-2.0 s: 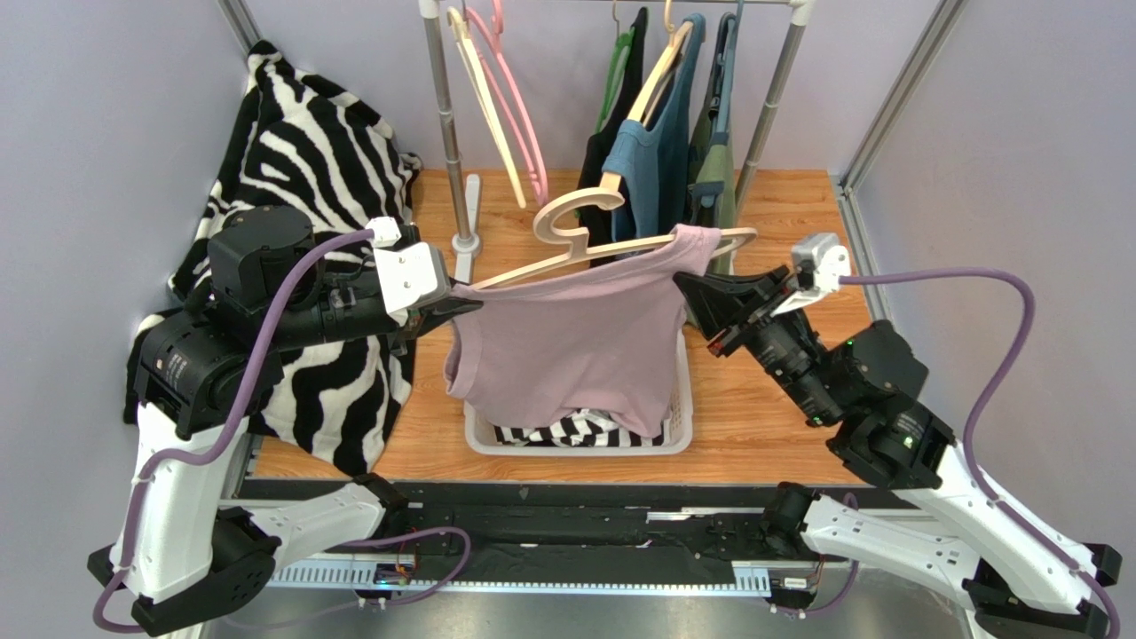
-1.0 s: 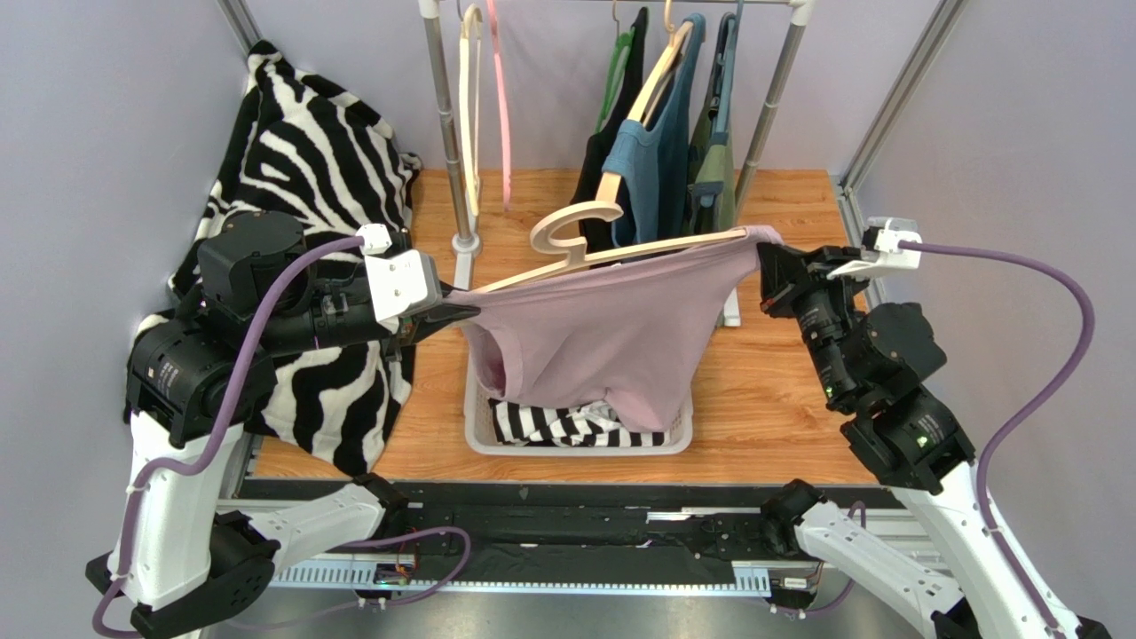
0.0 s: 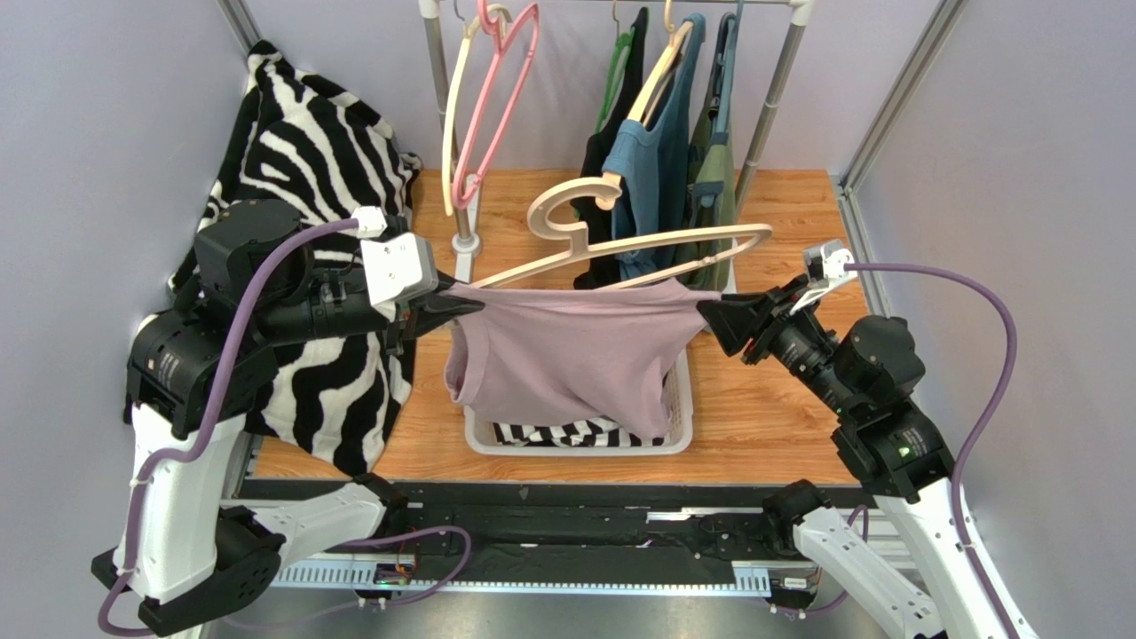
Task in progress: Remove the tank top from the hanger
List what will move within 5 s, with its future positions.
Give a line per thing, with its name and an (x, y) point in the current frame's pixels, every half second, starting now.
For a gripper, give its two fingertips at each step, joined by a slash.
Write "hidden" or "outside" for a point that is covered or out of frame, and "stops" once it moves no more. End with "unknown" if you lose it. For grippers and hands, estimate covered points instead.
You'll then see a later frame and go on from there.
mauve tank top: (572, 351) (557, 369) (559, 394) (559, 394) (559, 387) (562, 370) (570, 367) (570, 367) (569, 365) (566, 354) (553, 340)
beige hanger with wide hook: (598, 247) (616, 217) (618, 316) (620, 325) (626, 318) (655, 301) (676, 299) (676, 300) (679, 307) (691, 323) (744, 357)
robot's left gripper: (483, 294)/(484, 300) (506, 261)/(507, 267) (507, 326)/(507, 333) (507, 333)/(506, 340) (504, 323)/(504, 330) (507, 224)/(524, 300) (513, 245)/(533, 314) (536, 257)/(553, 309) (554, 285)/(554, 285) (518, 245)/(518, 245) (516, 231)/(516, 231)
robot's right gripper: (698, 302)/(711, 298) (724, 314)/(768, 283) (718, 309)/(755, 255) (685, 351)/(699, 300) (672, 332)/(672, 332) (707, 323)/(708, 322) (722, 329)/(723, 328) (722, 330)/(722, 329) (721, 333)/(722, 332) (740, 358)/(740, 357) (818, 411)/(818, 410)

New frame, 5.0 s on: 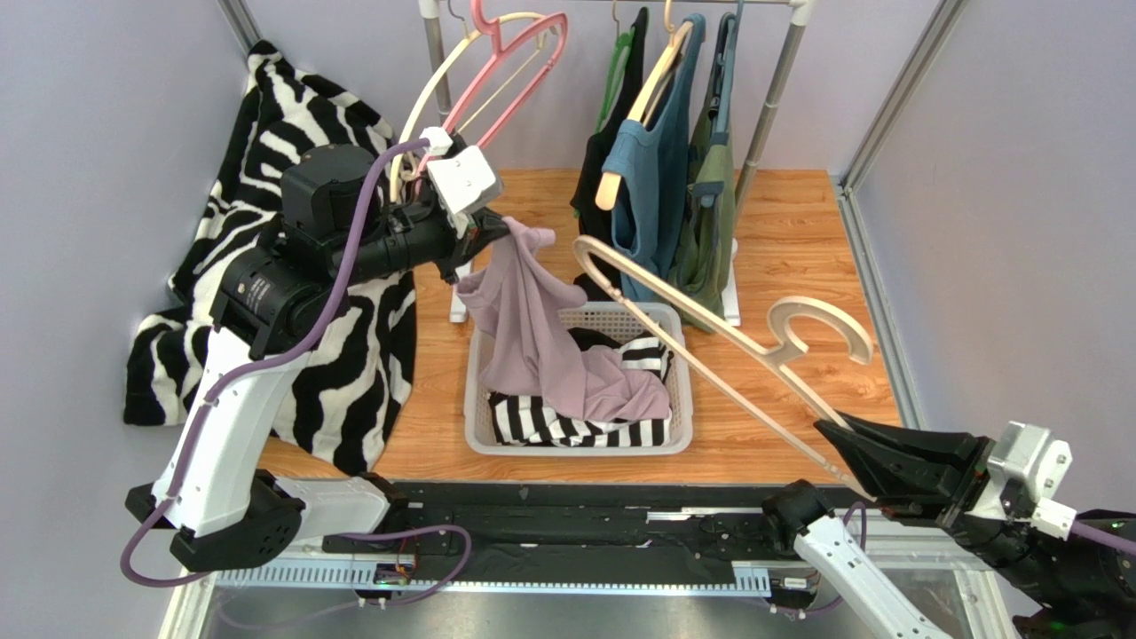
mauve tank top: (552, 339) (568, 381) stops
beige hanger with wide hook: (744, 359) (745, 311) (641, 377) (625, 394) (609, 387) (599, 372) (568, 323) (453, 141) (467, 128) (497, 107) (507, 97)
robot's left gripper: (512, 226)/(512, 226) (531, 258)/(544, 324) (488, 281)/(497, 363) (512, 334)/(505, 403) (499, 366)/(486, 436) (496, 393)/(496, 394) (435, 366)/(435, 368) (376, 251)/(377, 252) (417, 223)/(417, 223) (456, 157)/(457, 157) (473, 140)/(474, 141)
robot's right gripper: (815, 414)/(816, 413) (793, 359)/(794, 358) (716, 401)/(717, 400) (697, 411)/(697, 410) (691, 394)/(691, 393) (690, 388)/(691, 374) (735, 328)/(786, 270) (761, 238)/(825, 228) (769, 241)/(829, 234) (750, 234)/(806, 228) (728, 238)/(781, 233)

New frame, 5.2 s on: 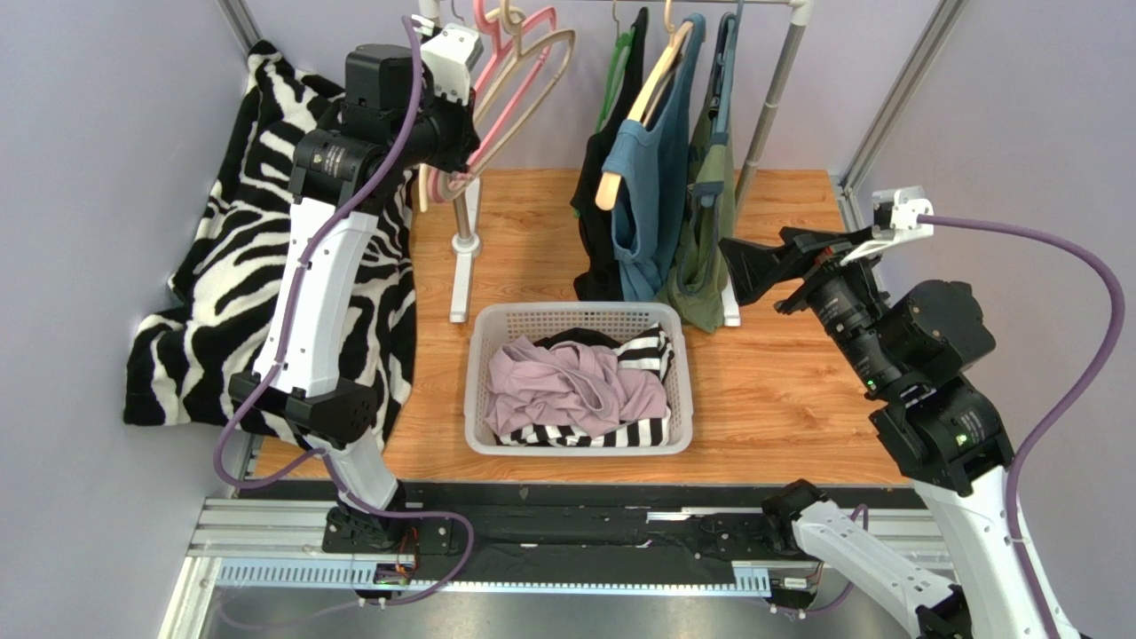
beige hanger with wide hook: (506, 96) (527, 91) (529, 91) (526, 94) (527, 91) (522, 93) stops
black tank top: (609, 178) (609, 178) (609, 178) (609, 178) (609, 178) (611, 178) (610, 176) (608, 173) (608, 175) (617, 178) (643, 172)
green hanger: (619, 76) (619, 76) (619, 76) (619, 76) (622, 80) (628, 82) (622, 83) (618, 82) (618, 89) (646, 92) (729, 68)
robot's left gripper: (476, 141)/(477, 141) (448, 138)/(503, 165) (420, 144)/(479, 183) (419, 155)/(476, 198) (419, 162)/(475, 204) (416, 173)/(471, 216) (414, 180)/(470, 224) stops
robot's right gripper: (721, 235)/(773, 231) (589, 139)/(635, 128) (531, 149)/(589, 140) (574, 152)/(631, 158) (592, 151)/(653, 159) (583, 172)/(642, 176) (614, 175)/(642, 178) (634, 180)/(635, 180) (635, 147)/(635, 147) (652, 225)/(652, 224) (747, 175)/(747, 175)

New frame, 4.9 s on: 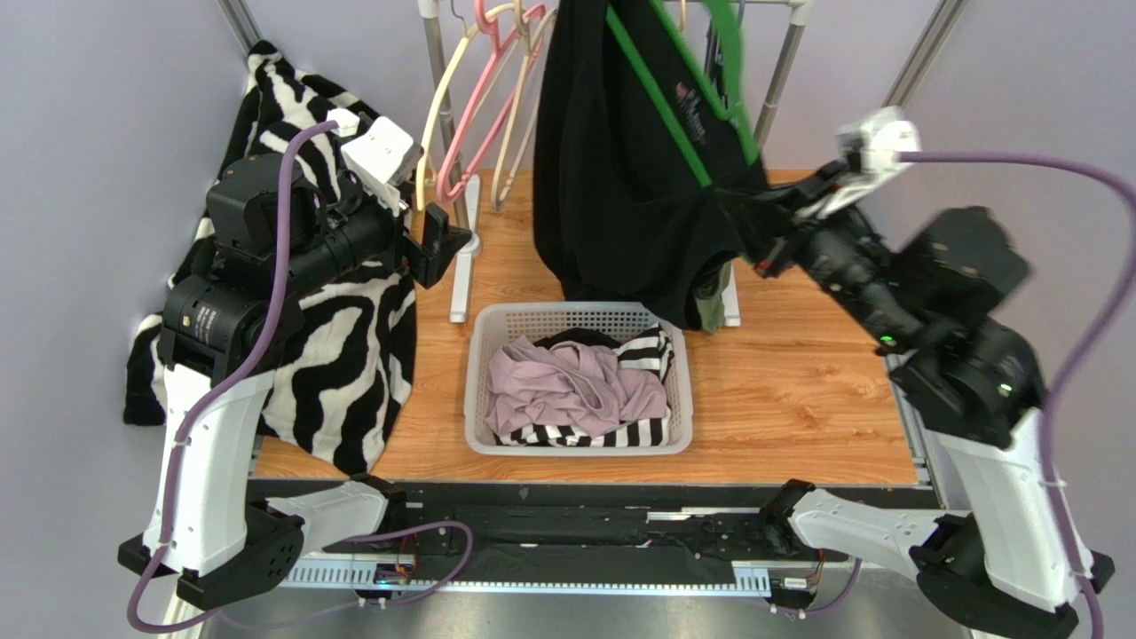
black tank top: (632, 178) (655, 168) (631, 188) (674, 176) (684, 223) (620, 207) (595, 263) (570, 332) (580, 359) (580, 367) (574, 368)
green hanger: (689, 80) (787, 46) (731, 50) (836, 36) (828, 34) (756, 42) (644, 127) (555, 267) (564, 323) (560, 337) (542, 337)
robot's left gripper: (415, 187)/(470, 231) (413, 187)/(468, 231) (413, 189)/(467, 233) (412, 190)/(467, 234) (412, 193)/(466, 238) (410, 196)/(464, 240) (402, 203)/(456, 252) (402, 252)/(442, 322) (423, 246)/(451, 323) (456, 294)/(461, 326) (473, 309)/(474, 336)
robot's right gripper: (718, 192)/(719, 191) (795, 151)/(795, 150) (740, 135)/(741, 135) (852, 119)/(852, 118) (805, 110)/(805, 109) (774, 107)/(775, 107) (698, 239)/(699, 239) (664, 340)/(664, 340) (674, 378)/(674, 378) (668, 379)/(668, 379) (647, 368)/(647, 368)

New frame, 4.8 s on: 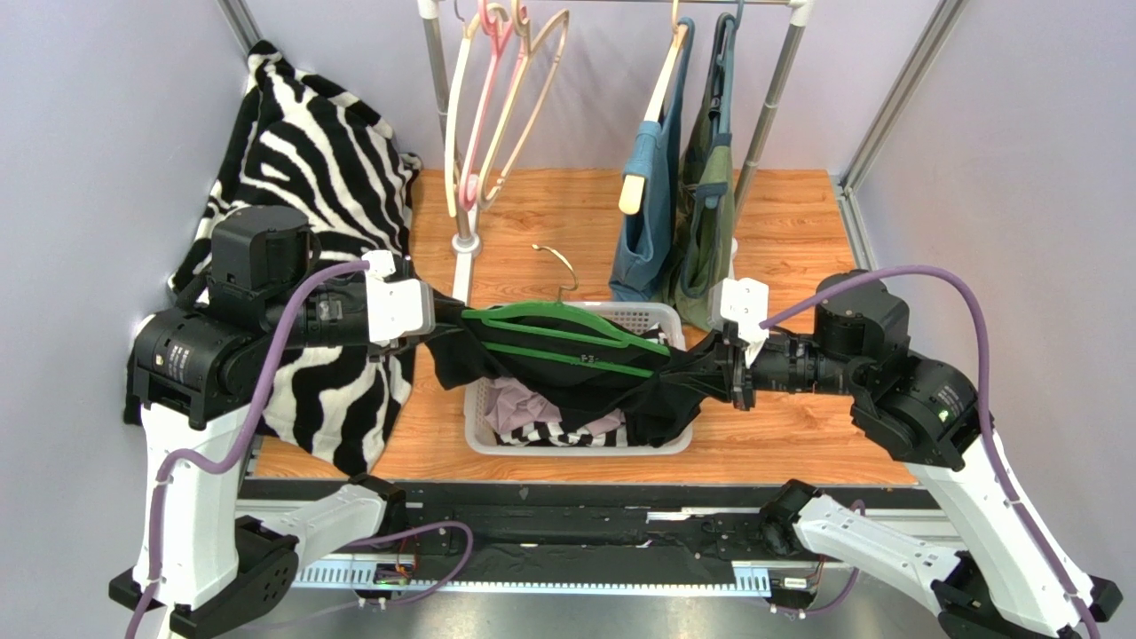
green hanger: (550, 337) (531, 336) (522, 332) (522, 319) (522, 312) (522, 308) (515, 309) (519, 292) (541, 317) (551, 345) (558, 361)
robot's left gripper: (464, 304)/(466, 326) (478, 325)/(478, 335) (478, 330)/(478, 337) (481, 314)/(482, 319) (480, 310)/(481, 316) (478, 306)/(479, 312) (469, 310)/(470, 316) (473, 304)/(474, 310) (503, 299)/(503, 304) (517, 337)/(516, 342) (517, 350)/(516, 355)
robot's right gripper: (659, 375)/(659, 374) (631, 366)/(631, 366) (626, 350)/(628, 341) (682, 303)/(710, 278) (660, 342)/(676, 330) (678, 315)/(678, 315) (707, 288)/(707, 288) (691, 319)/(711, 308) (704, 355)/(729, 327) (652, 365)/(664, 328) (641, 383)/(648, 353)

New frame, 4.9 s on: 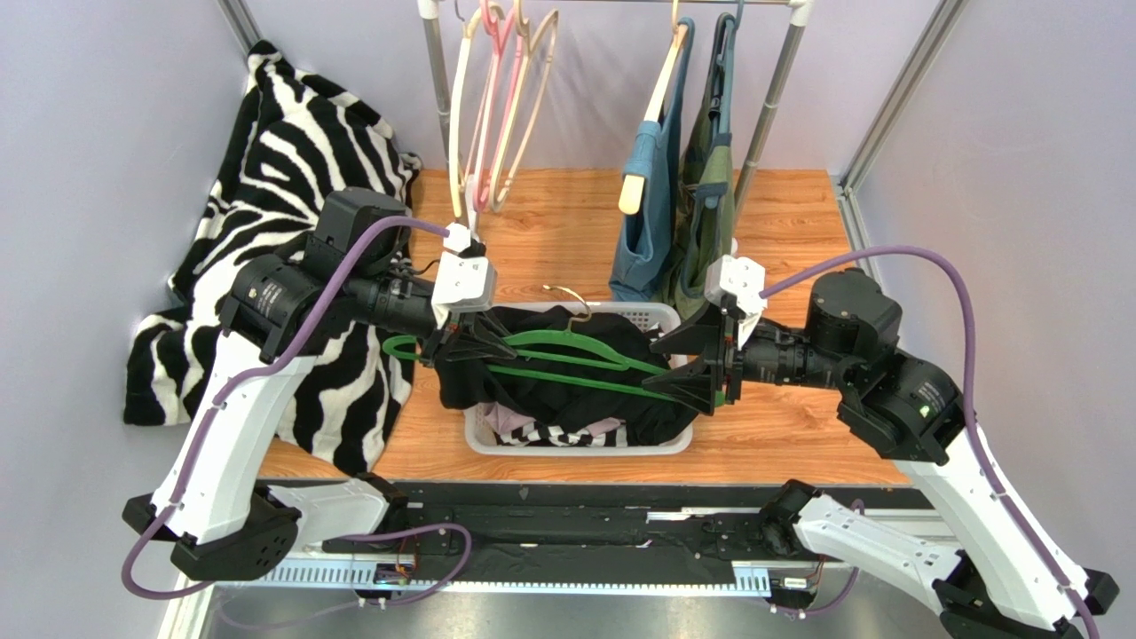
black tank top: (566, 373) (566, 373) (566, 365) (566, 359) (566, 360) (566, 354) (569, 344) (574, 356) (577, 374) (586, 381) (584, 383)
green hanger: (557, 360) (559, 366) (593, 341) (621, 319) (626, 326) (639, 339) (714, 347) (725, 304) (671, 249) (747, 240) (692, 222)
robot's left gripper: (517, 349)/(517, 354) (517, 349)/(516, 354) (481, 257)/(501, 328) (479, 290)/(504, 348) (508, 291)/(521, 318) (507, 278)/(507, 278) (506, 233)/(506, 233) (528, 285)/(528, 285) (524, 338)/(527, 344) (534, 341)/(548, 377) (515, 288)/(537, 346)
robot's right gripper: (641, 382)/(648, 352) (643, 376)/(643, 376) (669, 356)/(669, 356) (686, 350)/(686, 350) (690, 354)/(690, 354) (696, 367)/(696, 367) (775, 404)/(775, 404) (812, 370)/(812, 370) (711, 288)/(711, 288) (777, 293)/(777, 293) (709, 249)/(709, 249)

